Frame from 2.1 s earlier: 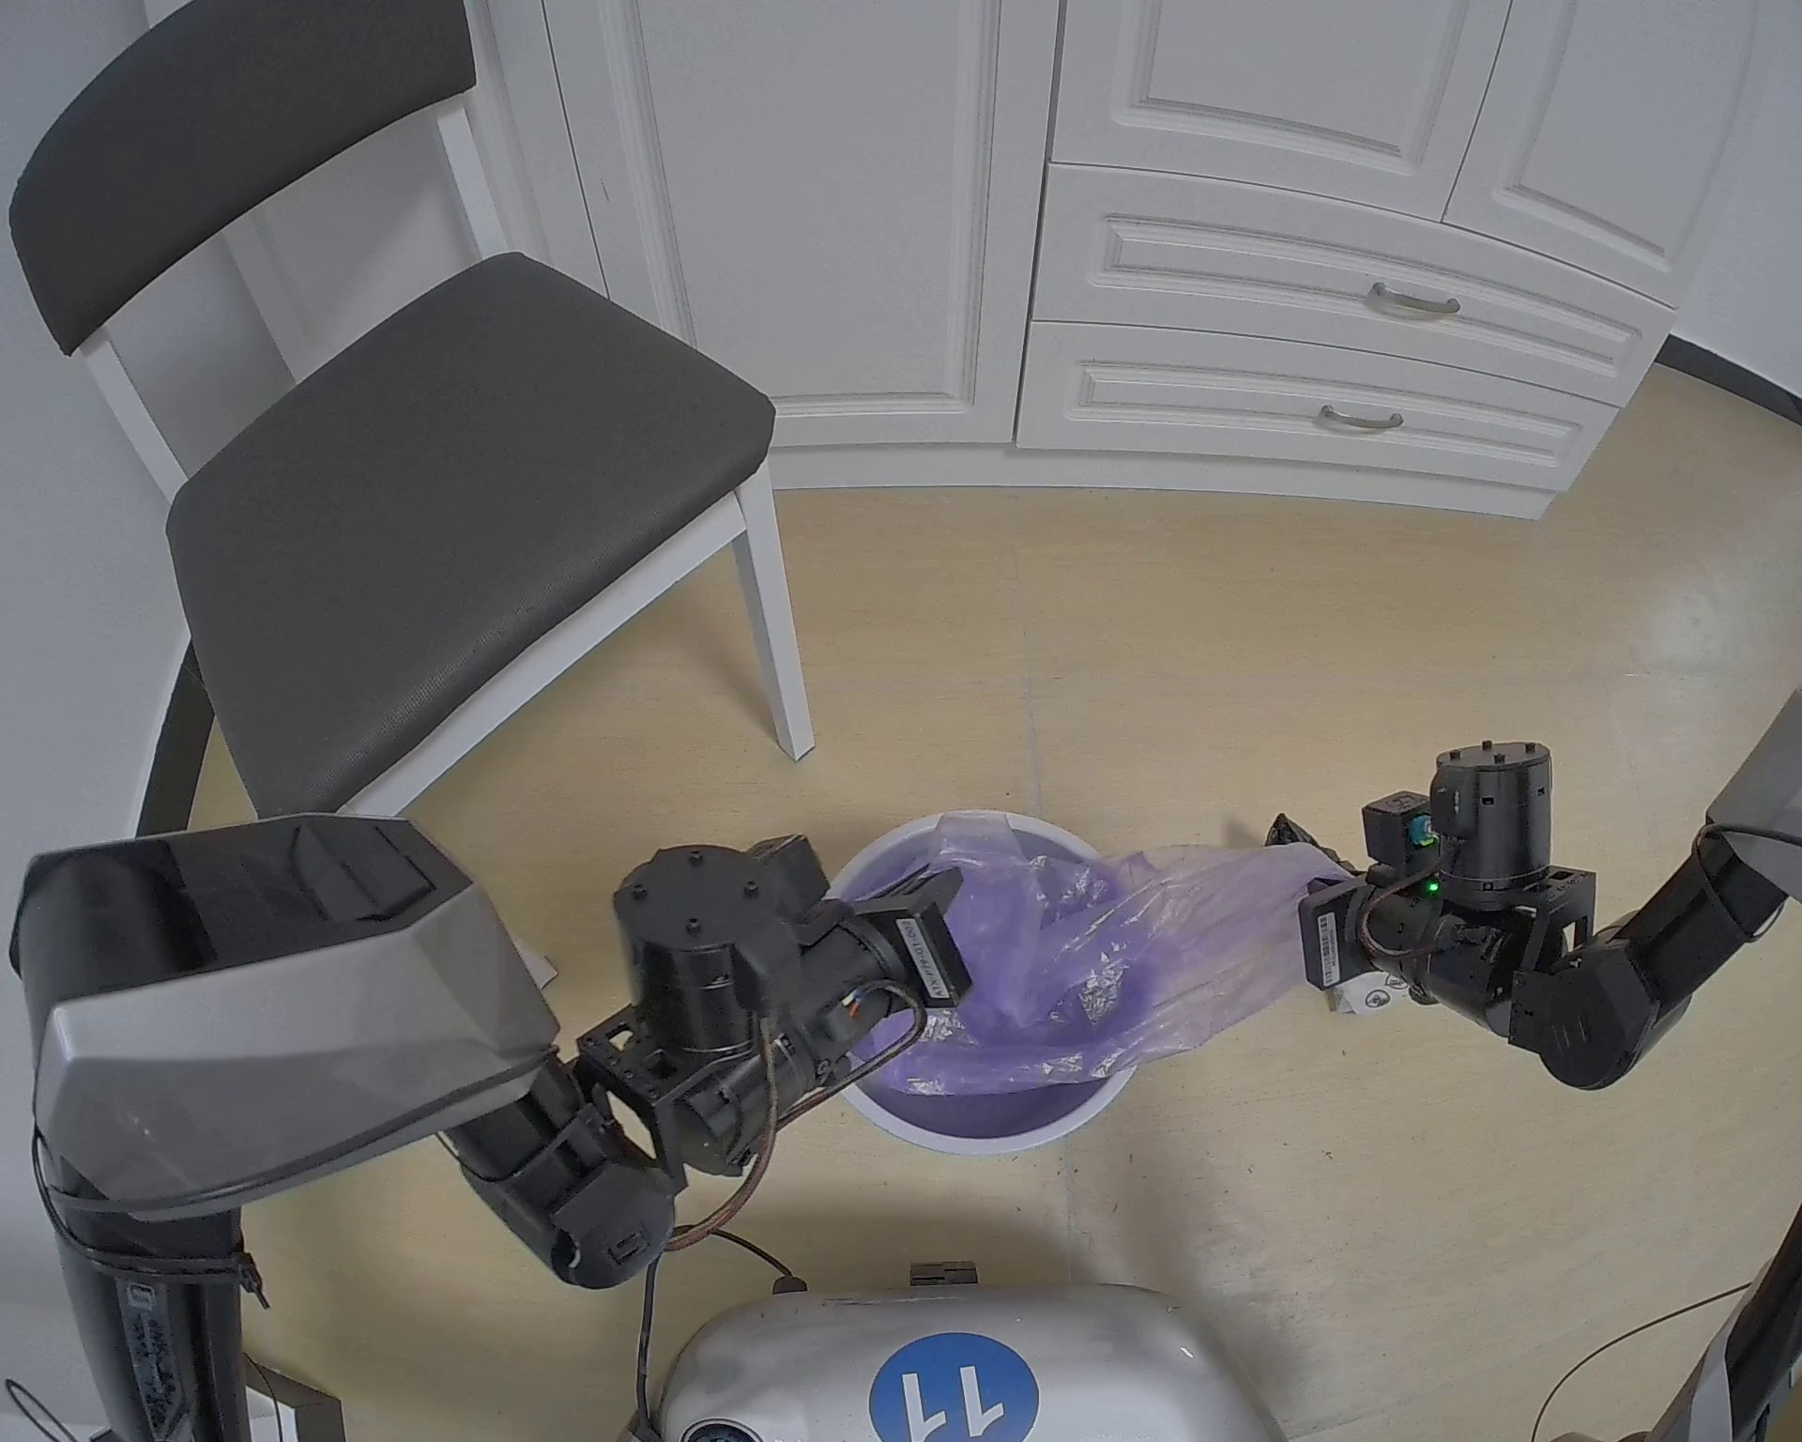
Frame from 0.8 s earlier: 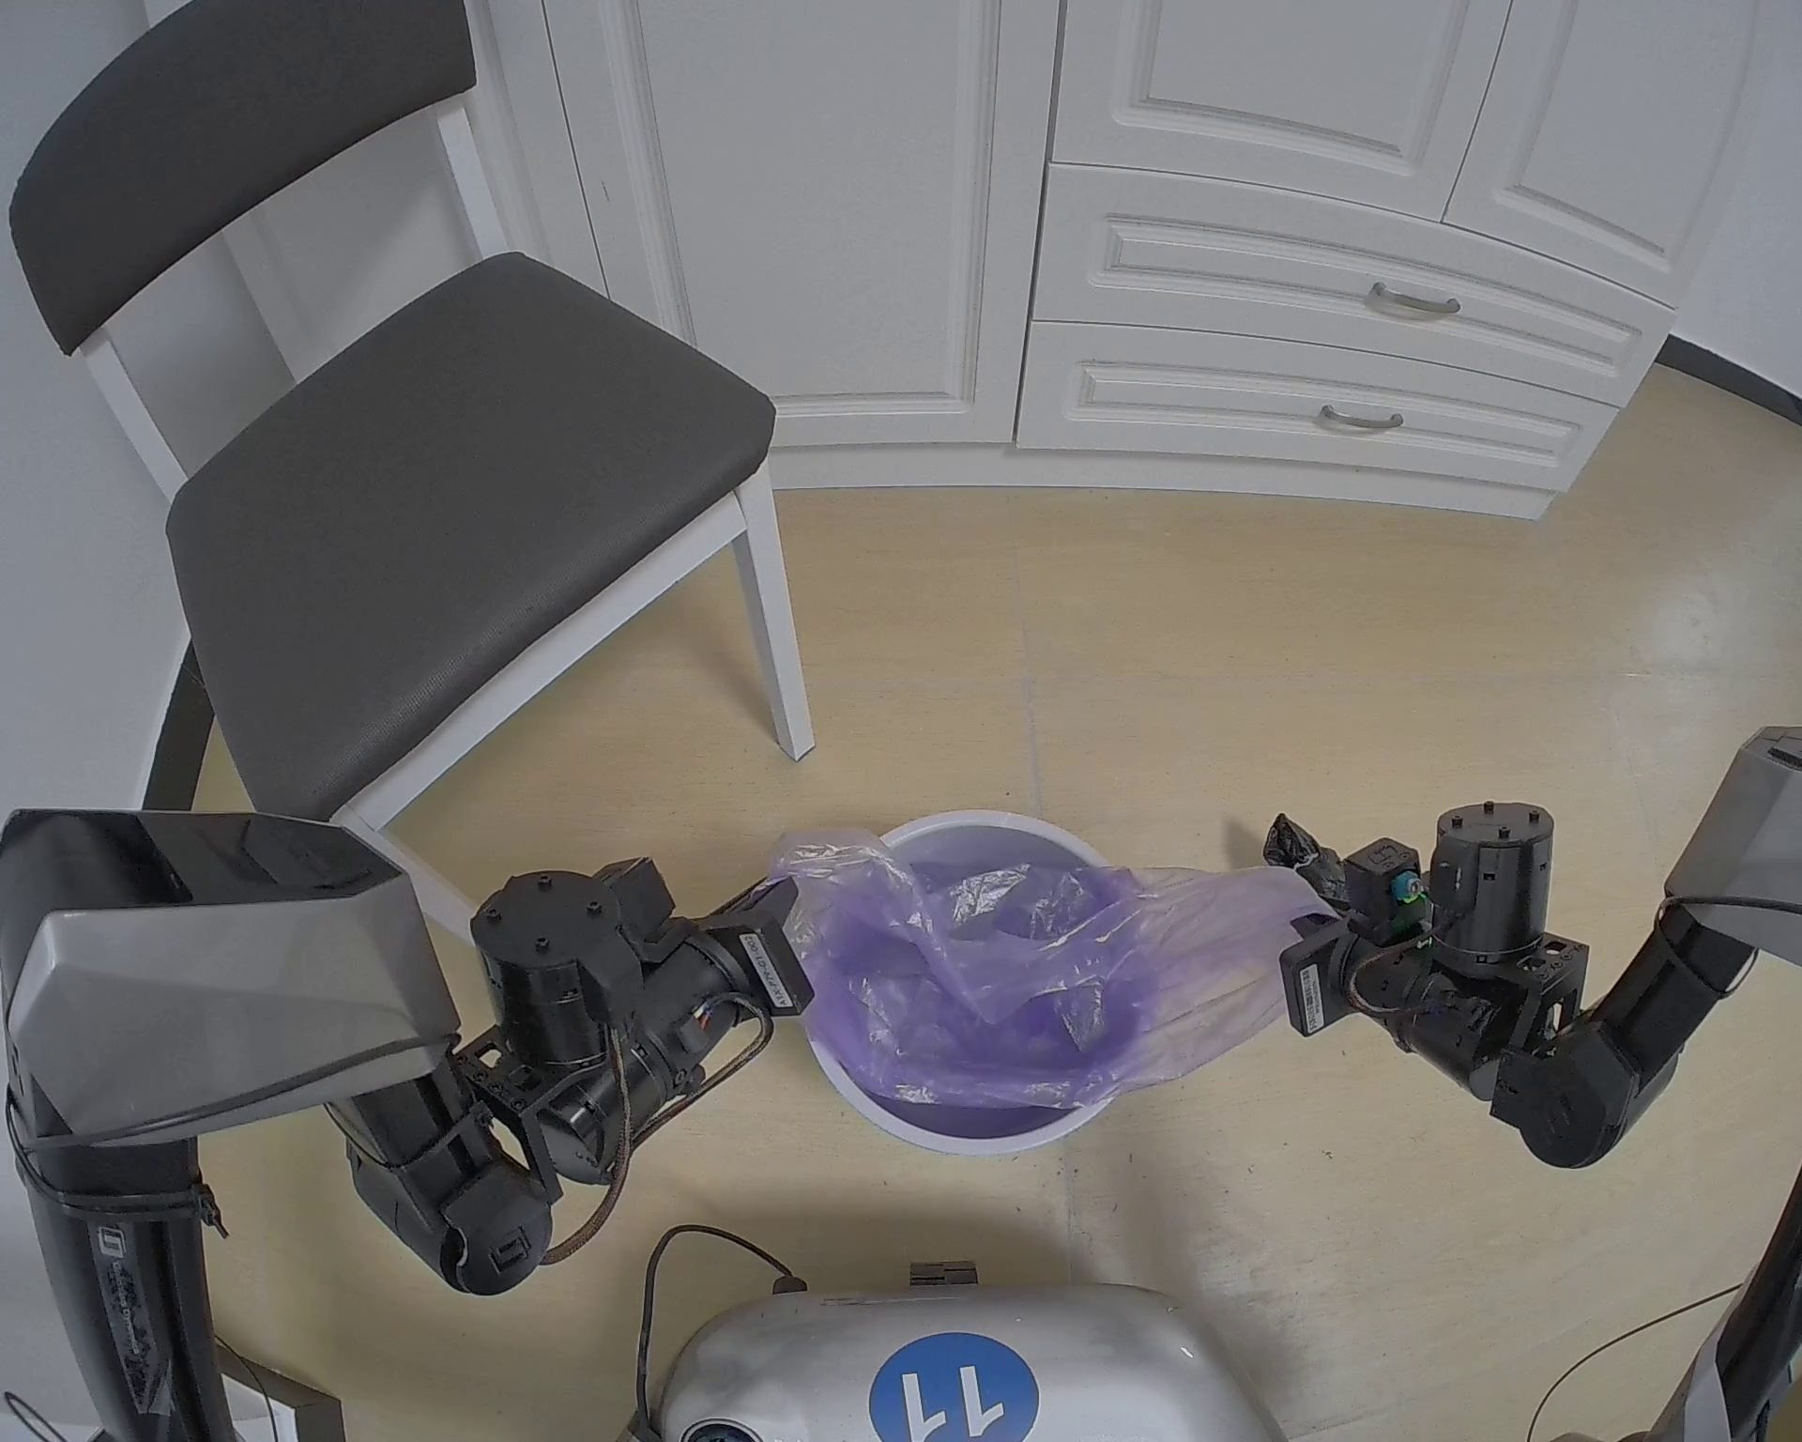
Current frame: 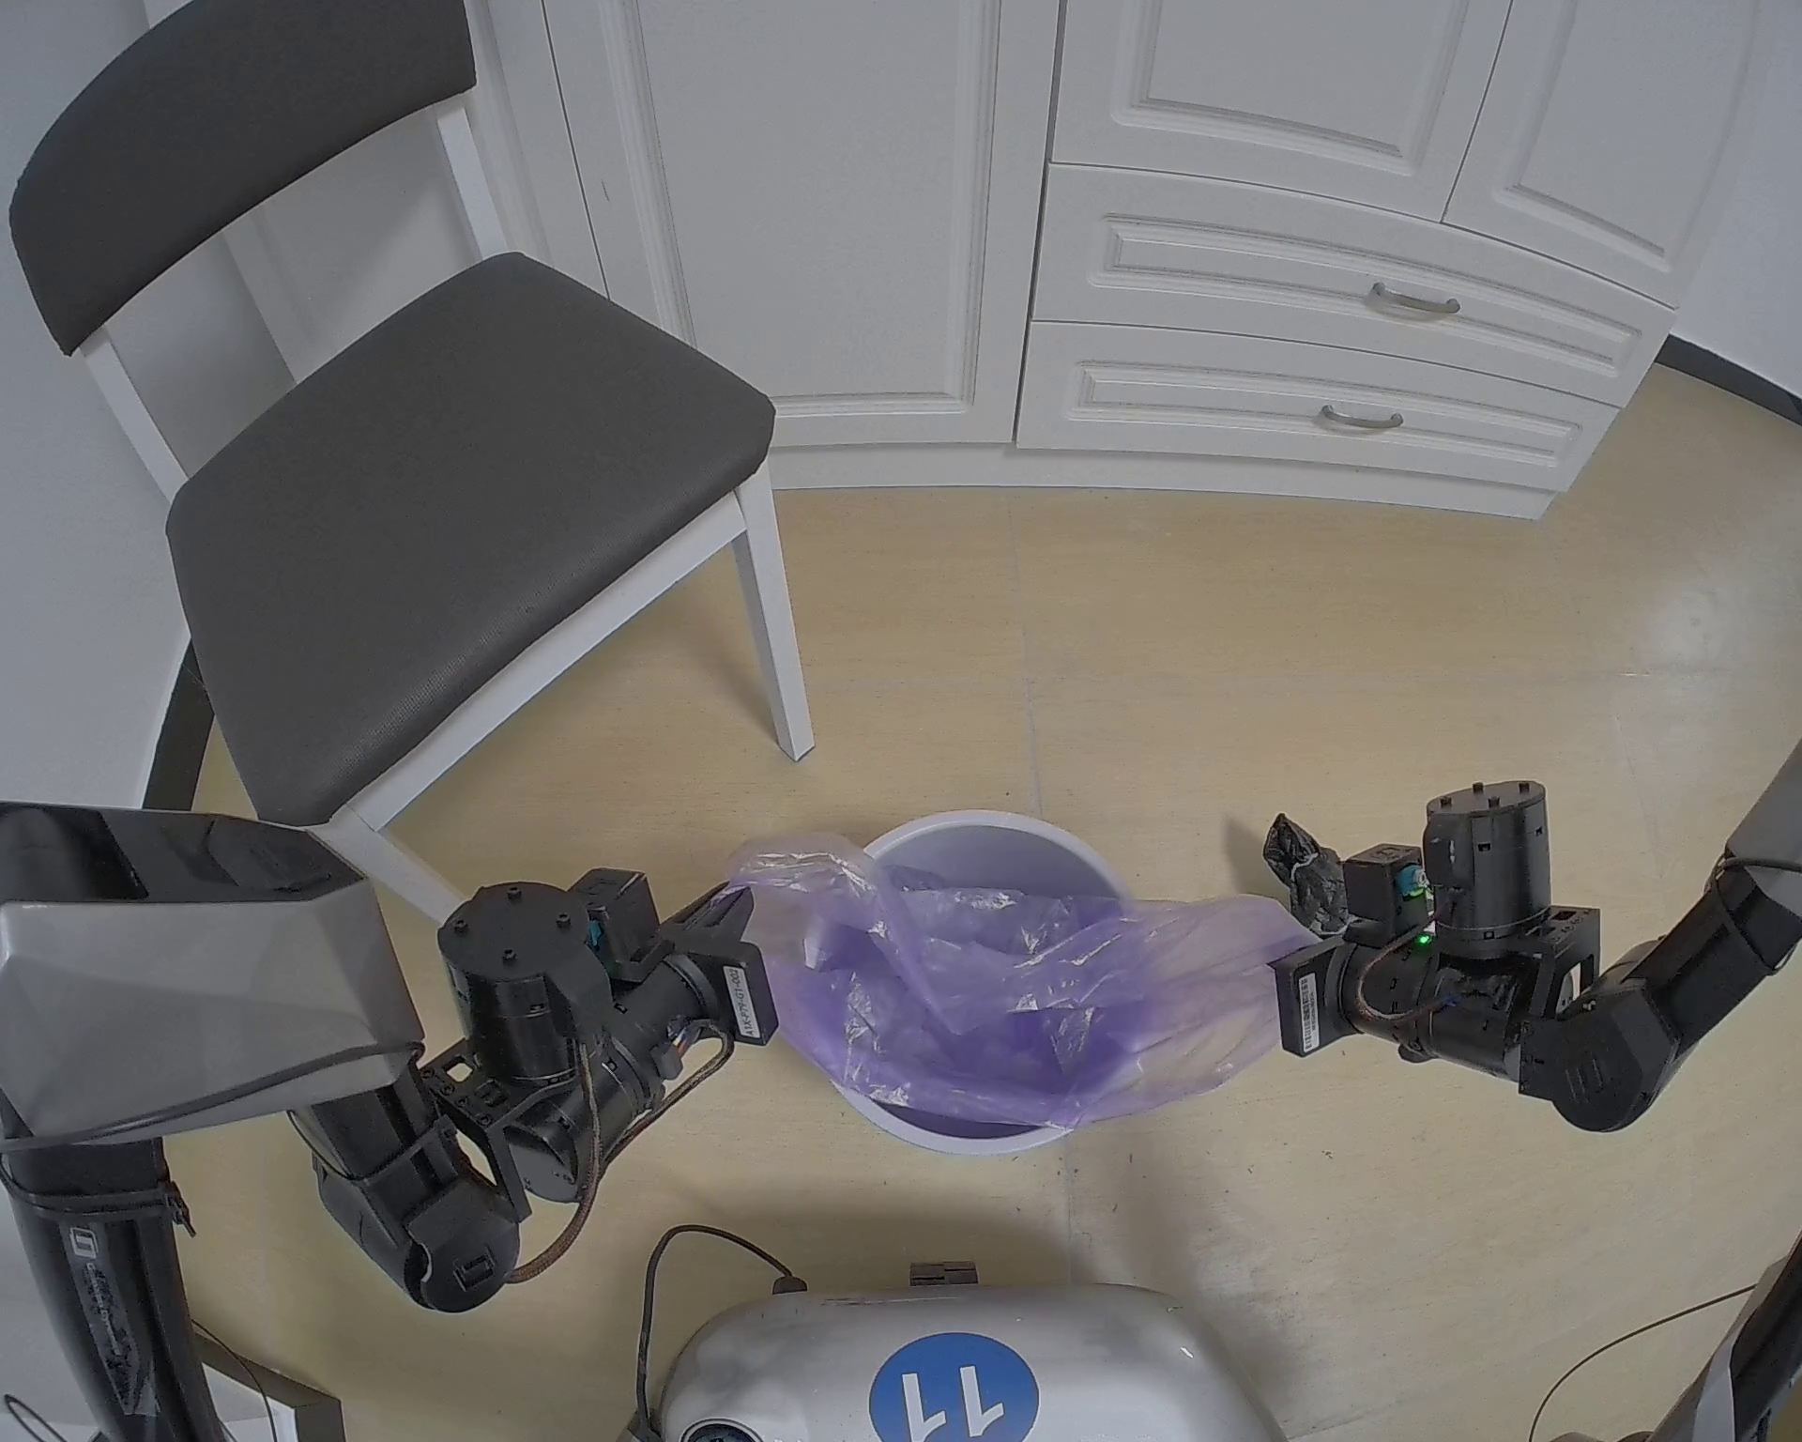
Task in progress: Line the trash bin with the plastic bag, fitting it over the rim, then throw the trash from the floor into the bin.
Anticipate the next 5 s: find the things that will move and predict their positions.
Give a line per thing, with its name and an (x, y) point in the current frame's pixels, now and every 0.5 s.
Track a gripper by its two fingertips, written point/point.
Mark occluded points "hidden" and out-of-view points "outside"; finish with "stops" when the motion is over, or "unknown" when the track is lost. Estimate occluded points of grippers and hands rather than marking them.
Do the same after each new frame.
purple plastic bag: (1000, 988) (990, 995) (997, 1026) (1007, 1057) (998, 1058) (981, 1046) (973, 1039) (976, 1039) (983, 1039) (991, 1036) (995, 1028)
robot's left gripper: (739, 901)/(747, 902) (670, 913)/(678, 915) (662, 988)/(670, 991) (677, 1086)/(684, 1089) (680, 1089)/(687, 1092) (680, 1030)/(687, 1031) (677, 995)/(684, 996) (678, 998)/(685, 1000) stops
robot's right gripper: (1271, 950)/(1278, 947) (1305, 971)/(1311, 969) (1355, 1015)/(1360, 1011) (1360, 1070)/(1365, 1064) (1283, 1050)/(1289, 1045) (1192, 1024)/(1198, 1020) (1219, 1017)/(1224, 1014) (1189, 1053)/(1290, 984) (1228, 1044)/(1326, 957) (1249, 1053)/(1323, 961) (1264, 968)/(1325, 901)

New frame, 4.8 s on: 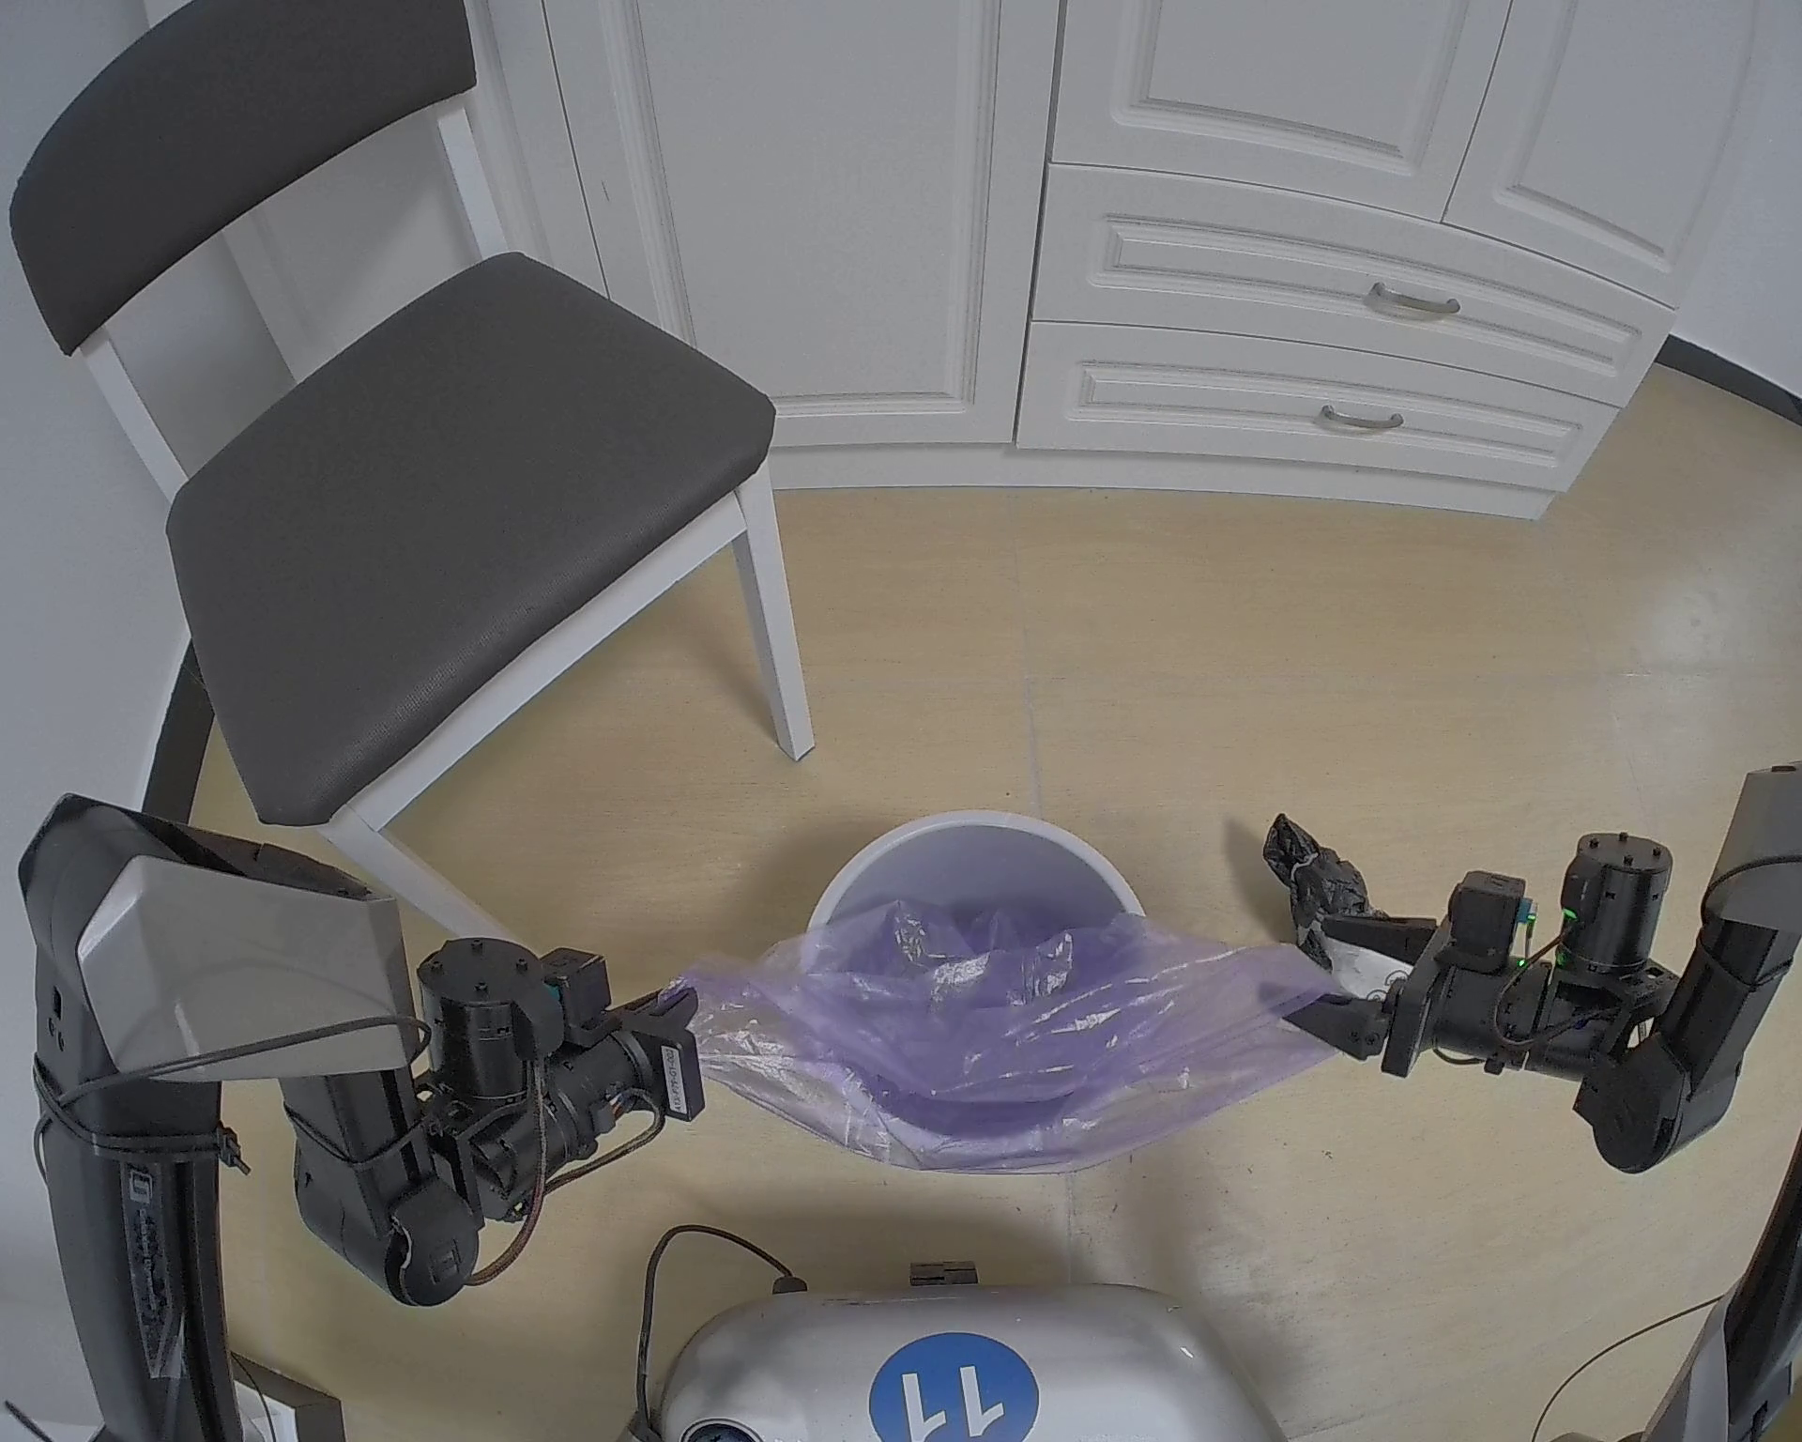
robot's left gripper: (685, 1004)/(692, 1005) (687, 1005)/(695, 1006) (689, 1003)/(696, 1005) (689, 1002)/(696, 1004) (692, 1005)/(698, 1006) (694, 1011)/(701, 1012) (627, 1003)/(754, 1038) (579, 1011)/(714, 1069) (581, 967)/(725, 1041) (629, 896)/(788, 977) (662, 896)/(822, 987)
robot's right gripper: (1265, 998)/(1327, 931) (1245, 930)/(1310, 879) (1230, 914)/(1298, 864) (1187, 884)/(1299, 844) (1173, 966)/(1299, 935) (1178, 924)/(1310, 890) (1188, 920)/(1320, 884) (1231, 922)/(1362, 874) (1315, 887)/(1445, 839) (1344, 875)/(1473, 826) (1359, 865)/(1487, 814)

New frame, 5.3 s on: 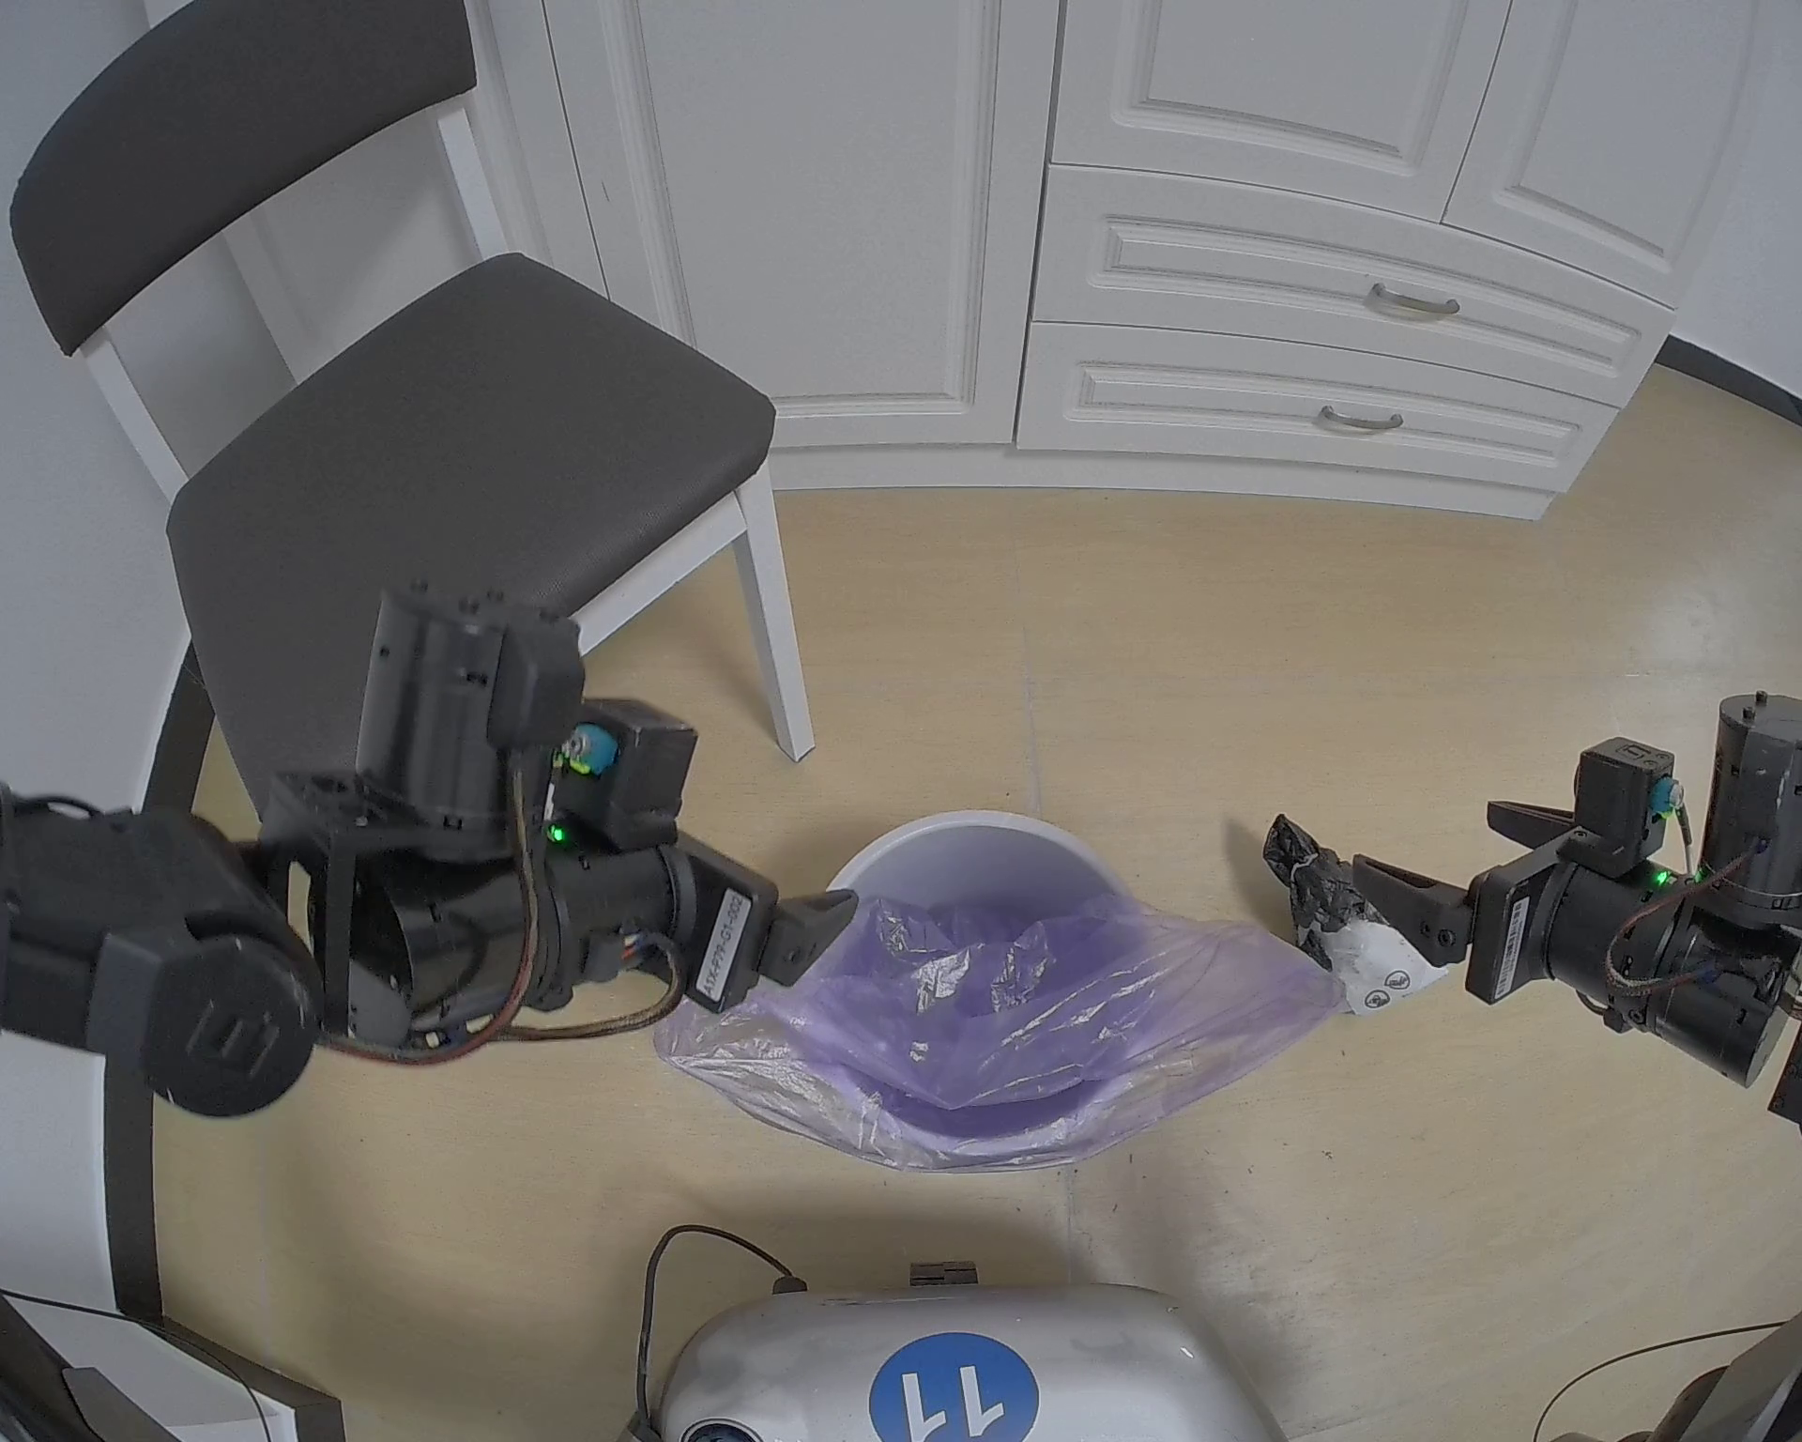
purple plastic bag: (991, 1025) (991, 1025) (991, 1025) (991, 1025) (991, 1025) (989, 1021) (976, 991) (962, 958) stops
robot's left gripper: (680, 819)/(846, 911) (763, 802)/(924, 903) (901, 1010)/(1030, 1127) (933, 1030)/(1050, 1136) (971, 1053)/(996, 1074) (948, 971)/(955, 976) (921, 858)/(928, 863) (918, 747)/(925, 751) (932, 744)/(951, 754) (854, 741)/(978, 814) (778, 741)/(923, 820)
robot's right gripper: (1362, 868)/(1490, 815) (1363, 889)/(1491, 828) (1395, 875)/(1521, 817) (1407, 869)/(1531, 811) (1396, 883)/(1521, 824) (1388, 893)/(1513, 833) (1398, 876)/(1523, 822) (1407, 865)/(1531, 814) (1420, 851)/(1542, 805) (1409, 862)/(1532, 812) (1381, 897)/(1505, 837)

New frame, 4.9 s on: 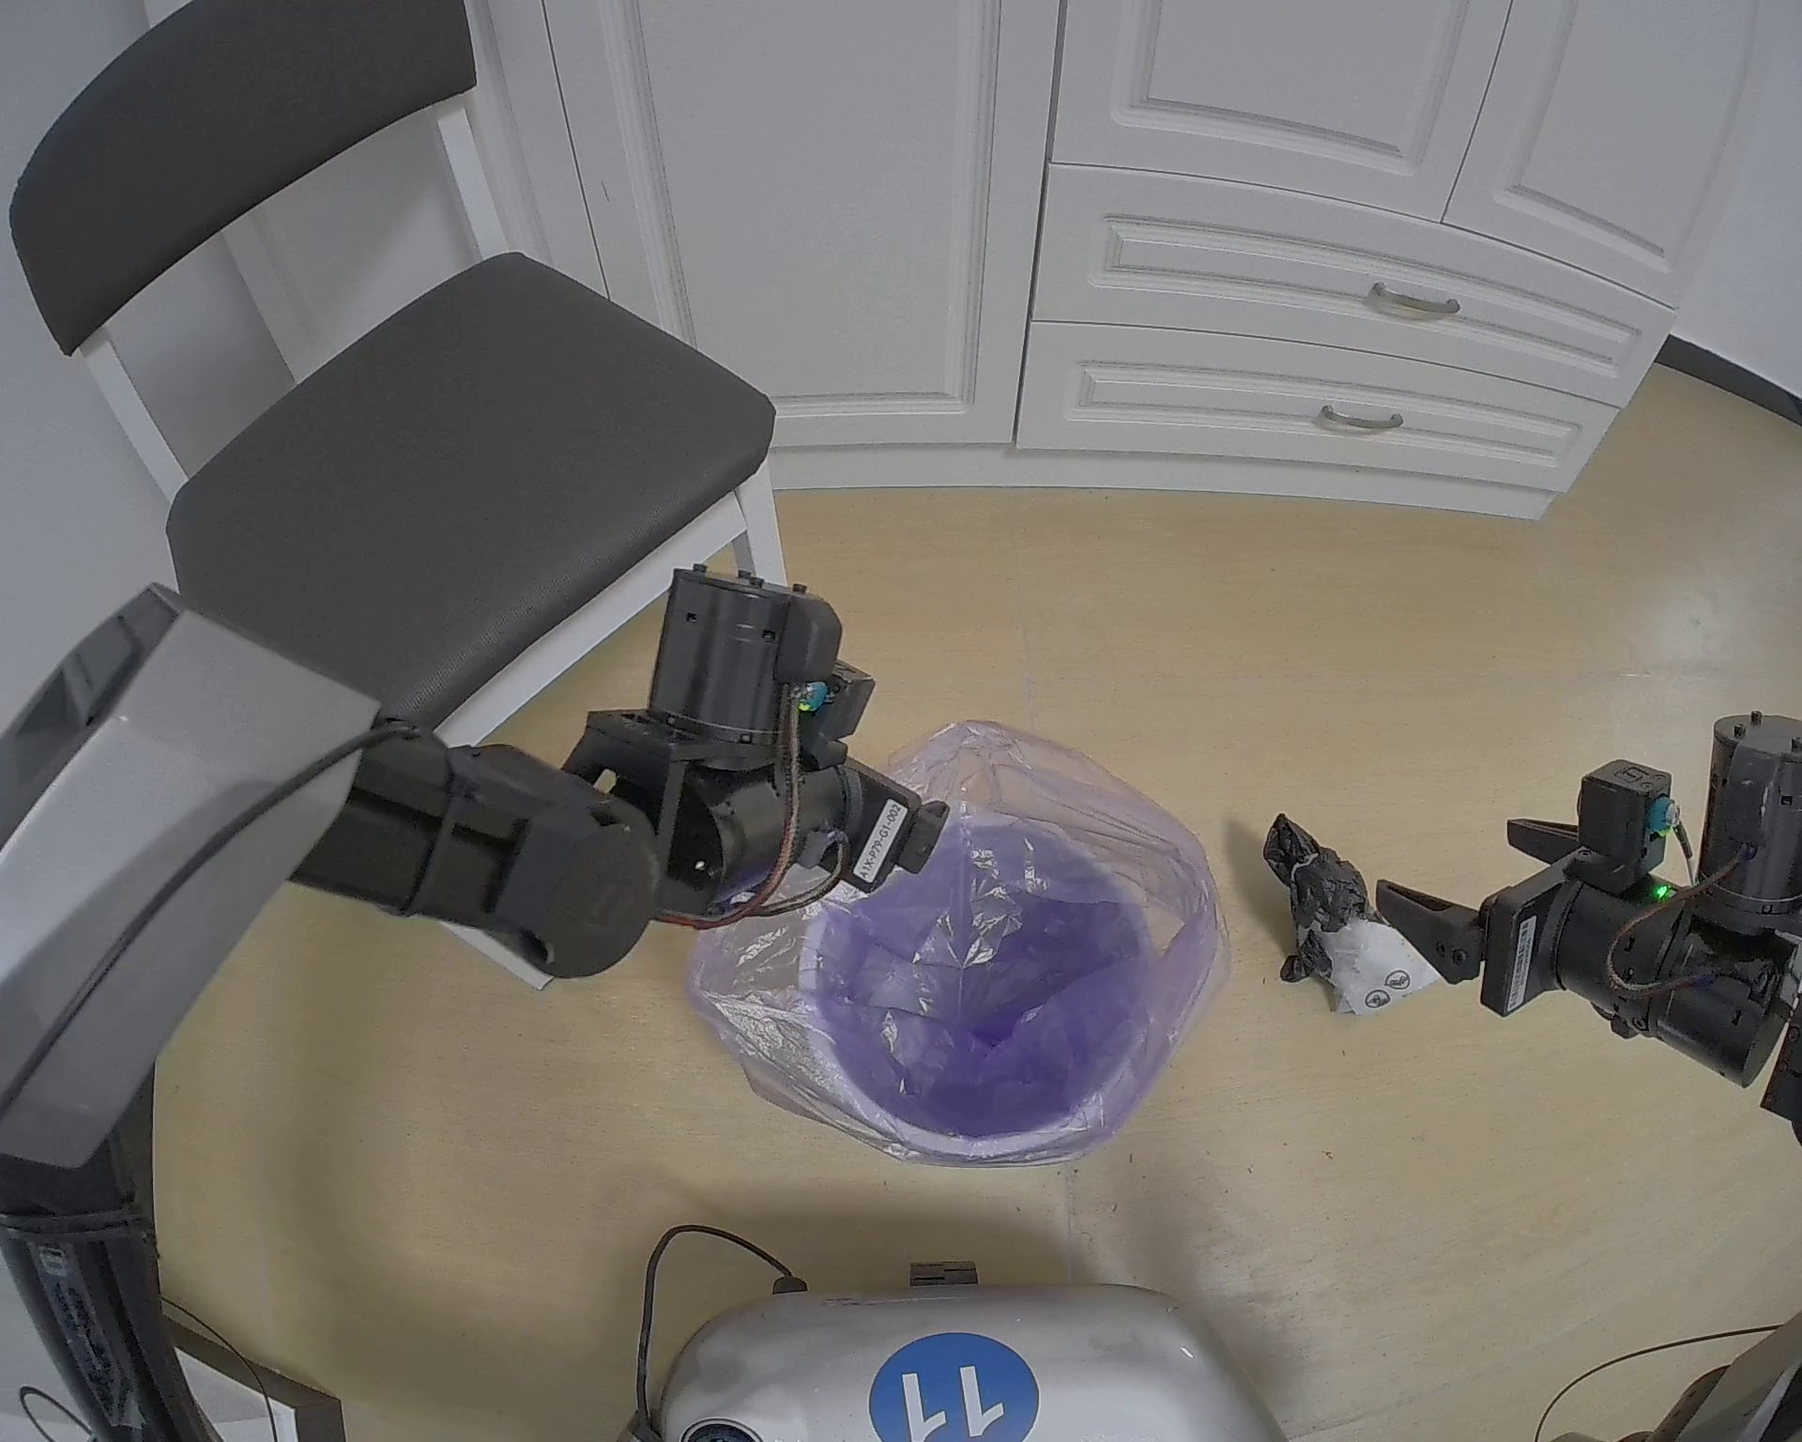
robot's left gripper: (795, 741)/(935, 820) (708, 751)/(872, 826) (684, 814)/(854, 858) (671, 824)/(841, 864) (669, 839)/(837, 880) (670, 845)/(837, 886) (676, 867)/(840, 909) (683, 891)/(843, 935) (691, 908)/(849, 953) stops
robot's right gripper: (1385, 892)/(1509, 833) (1351, 927)/(1477, 862) (1304, 945)/(1436, 880) (1278, 922)/(1413, 863) (1243, 966)/(1383, 912) (1197, 951)/(1346, 911) (1184, 969)/(1332, 928) (1173, 991)/(1320, 948) stops

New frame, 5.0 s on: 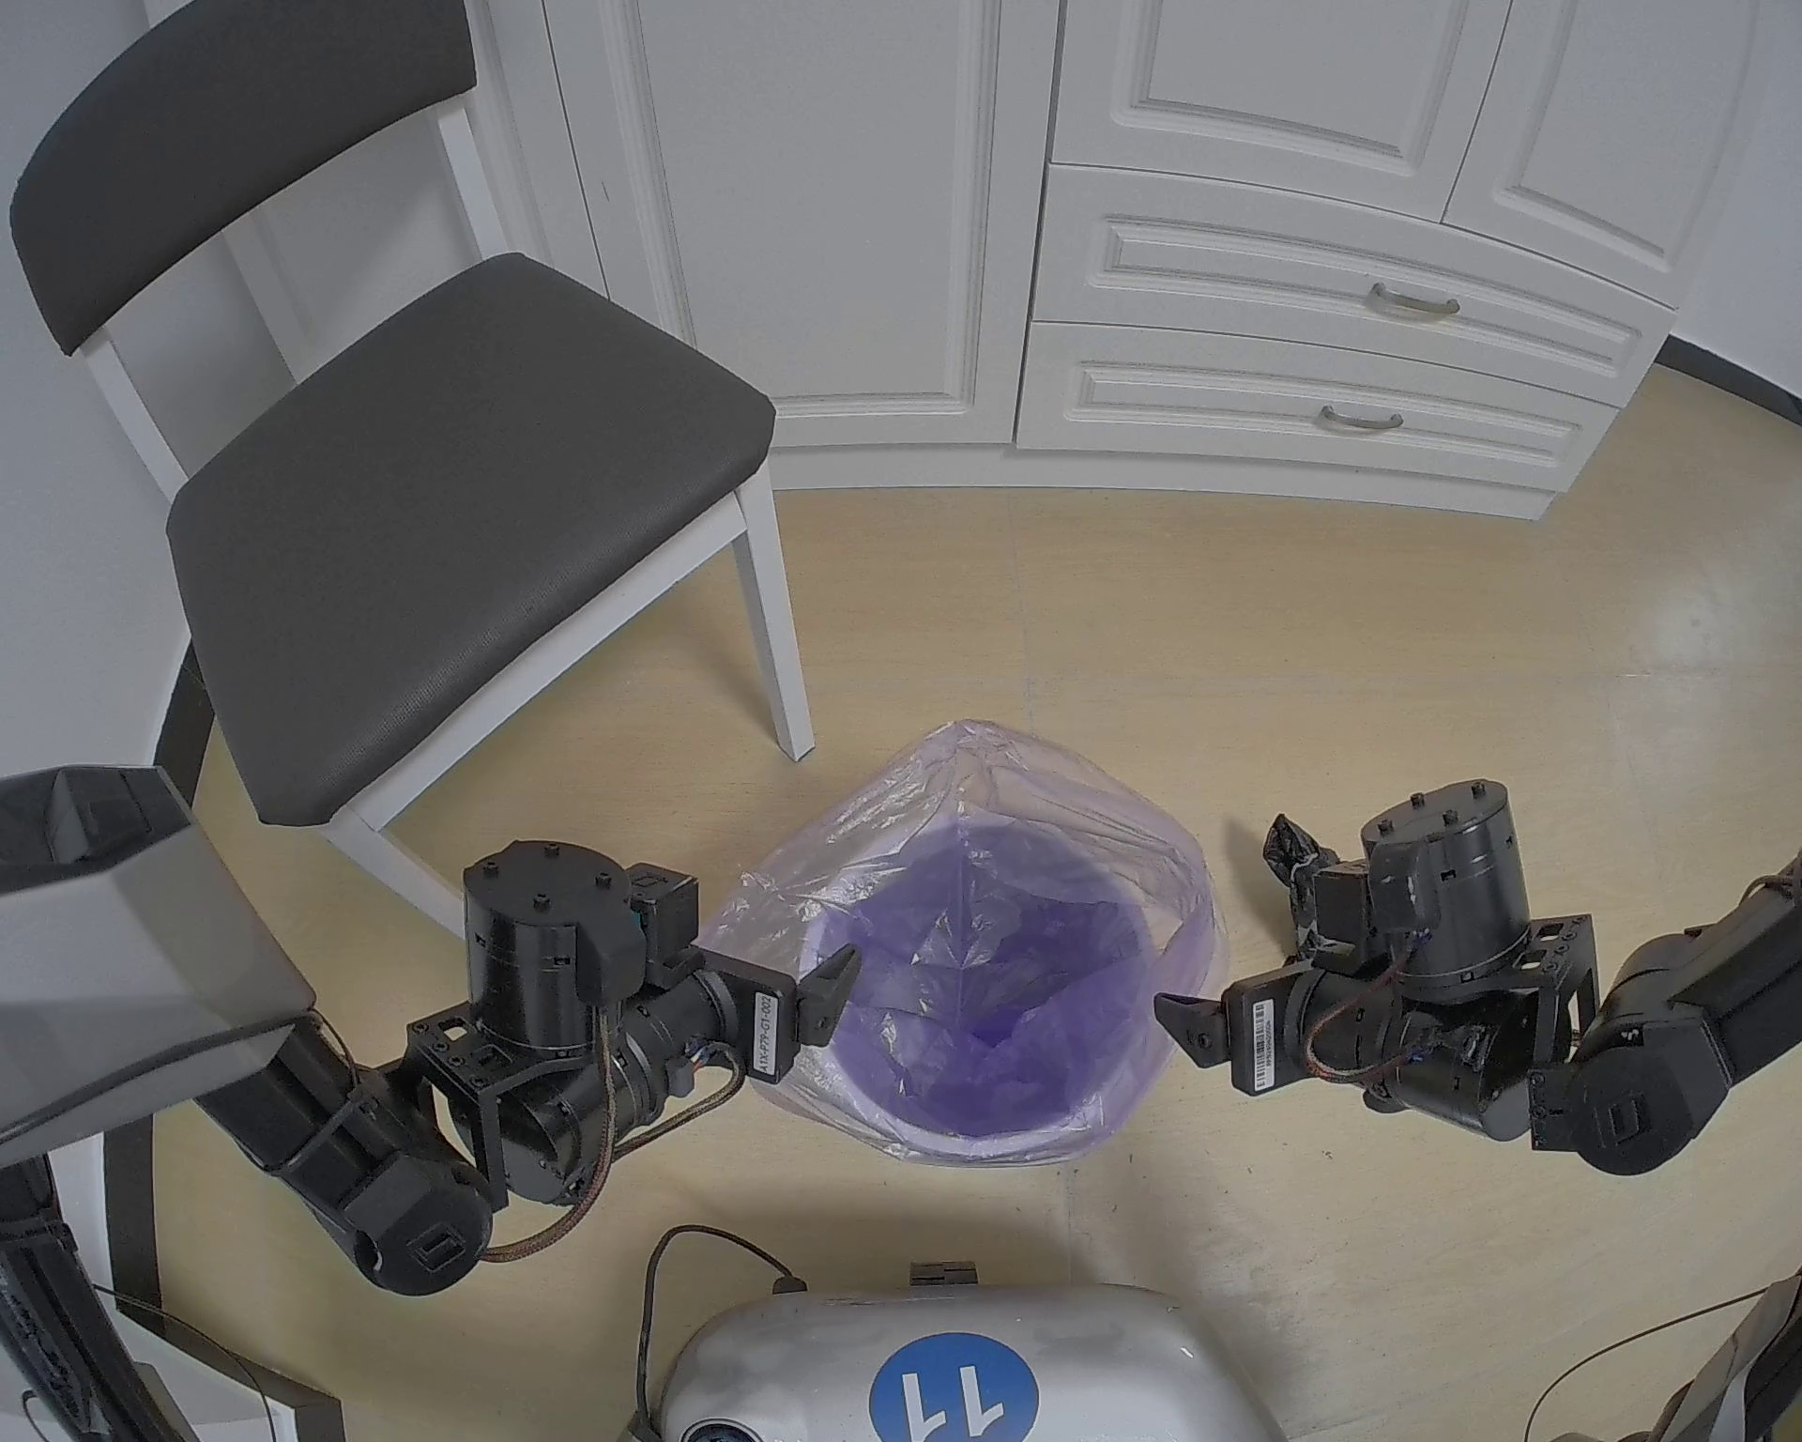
robot's left gripper: (692, 915)/(850, 961) (697, 921)/(854, 968) (707, 932)/(862, 979) (671, 914)/(821, 952) (634, 895)/(780, 924) (625, 884)/(771, 912) (667, 898)/(816, 933) (703, 893)/(849, 927) (713, 884)/(854, 911) (692, 834)/(824, 827) (698, 843)/(825, 828)
robot's right gripper: (1167, 1004)/(1313, 961) (1168, 1004)/(1314, 961) (1168, 1010)/(1313, 967) (1201, 1006)/(1341, 968) (1272, 984)/(1402, 948) (1281, 954)/(1410, 925) (1201, 971)/(1339, 940) (1121, 929)/(1263, 929) (1197, 940)/(1331, 928) (1240, 988)/(1368, 962) (1239, 958)/(1370, 935)

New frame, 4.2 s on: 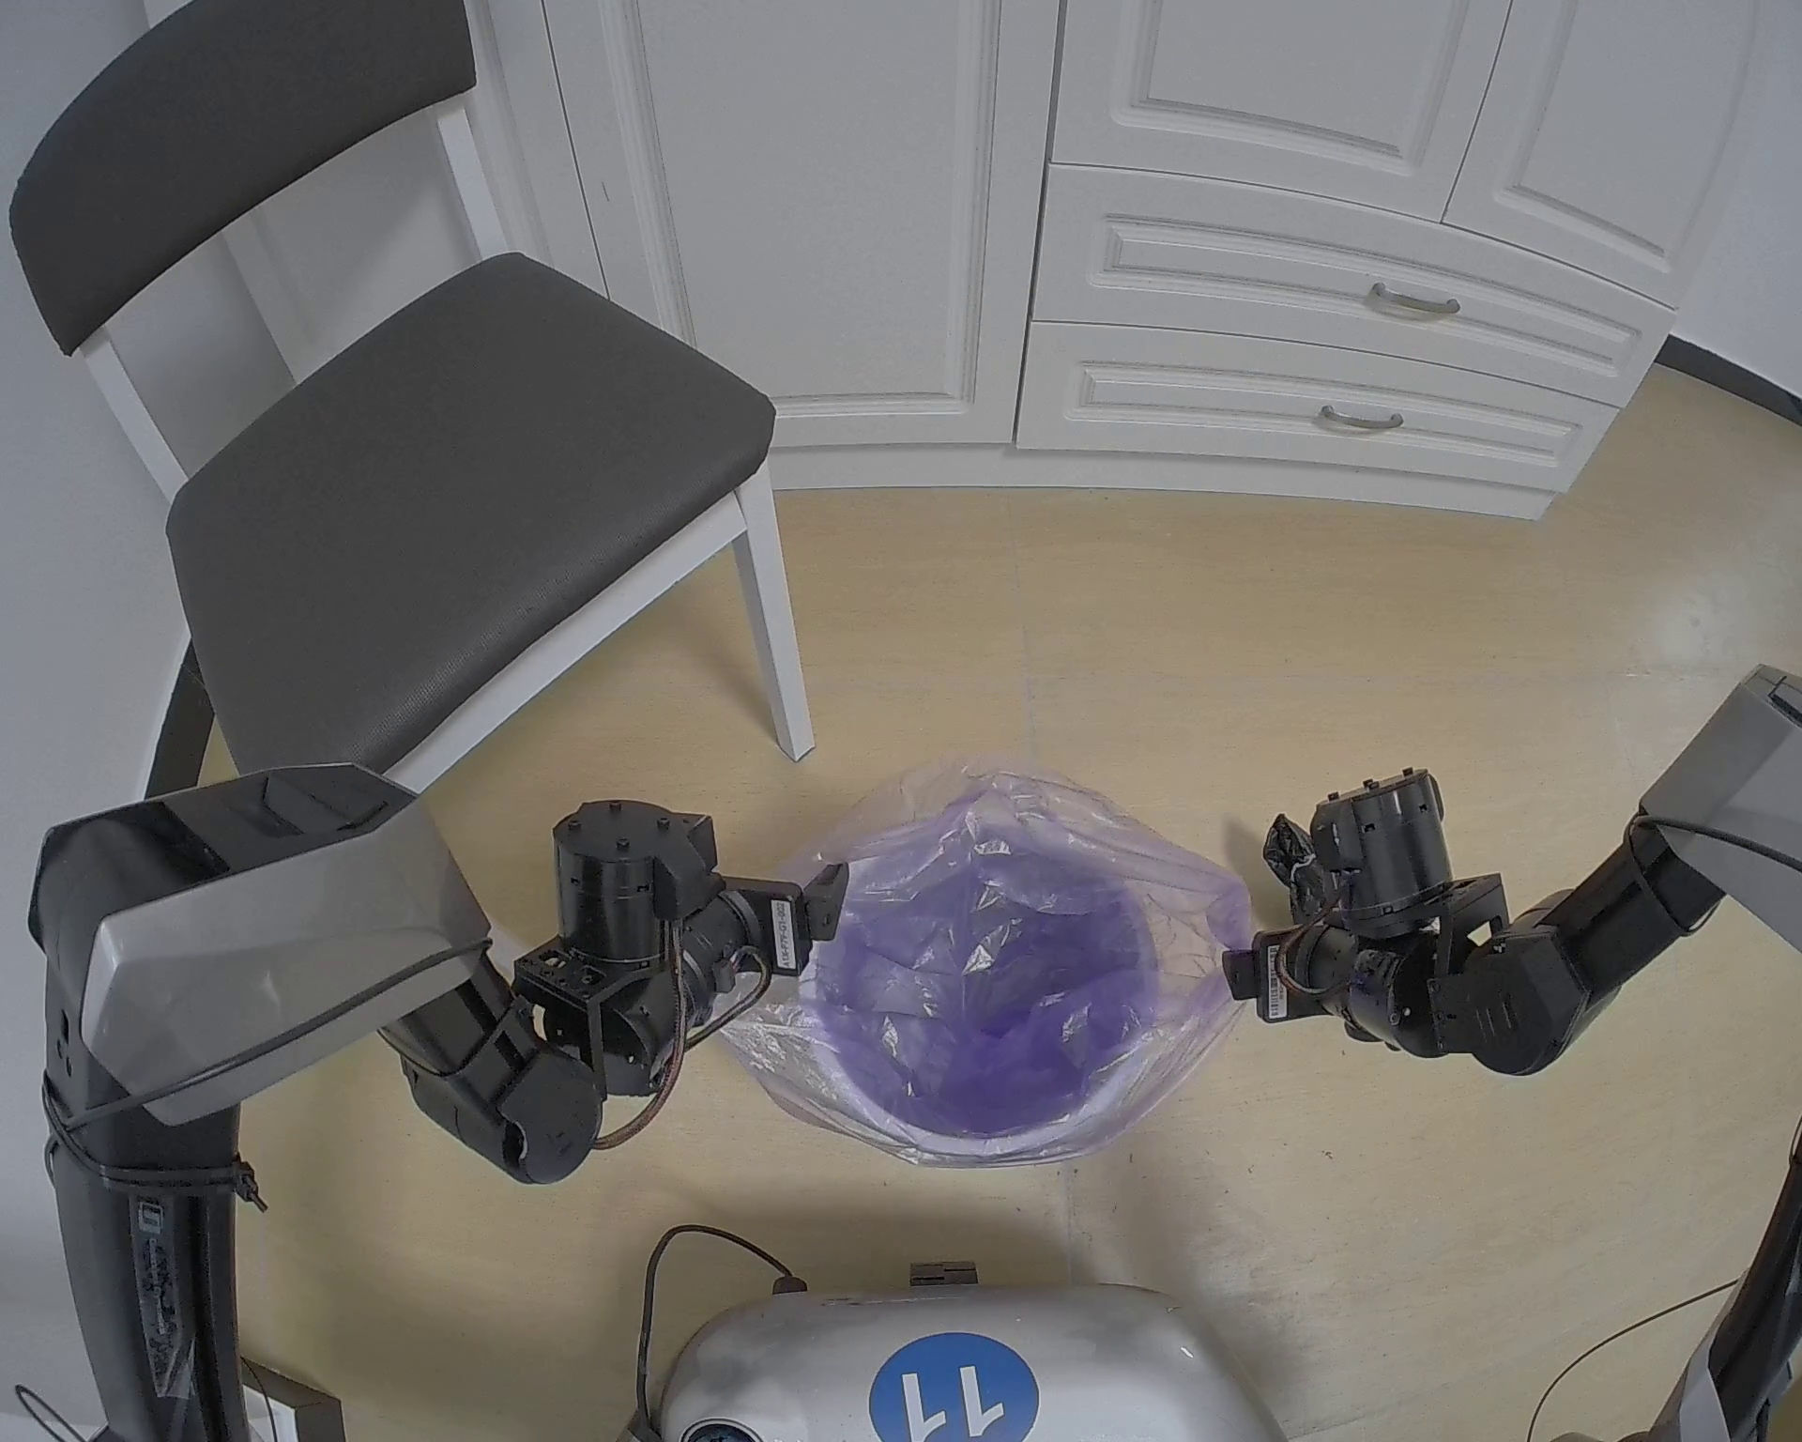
robot's left gripper: (700, 861)/(838, 873) (696, 831)/(824, 817) (708, 843)/(838, 829) (714, 832)/(846, 818) (714, 834)/(847, 820) (712, 834)/(843, 820) (709, 793)/(831, 772) (679, 822)/(794, 802) (659, 822)/(780, 803) (662, 820)/(794, 803) (678, 861)/(818, 852)
robot's right gripper: (1236, 960)/(1367, 938) (1235, 992)/(1363, 967) (1236, 948)/(1369, 923) (1177, 951)/(1311, 936) (1121, 986)/(1252, 972) (1138, 849)/(1262, 875) (1166, 821)/(1276, 865) (1185, 877)/(1293, 915) (1219, 1000)/(1341, 988) (1166, 1156)/(1290, 1102) (1037, 1212)/(1171, 1160)

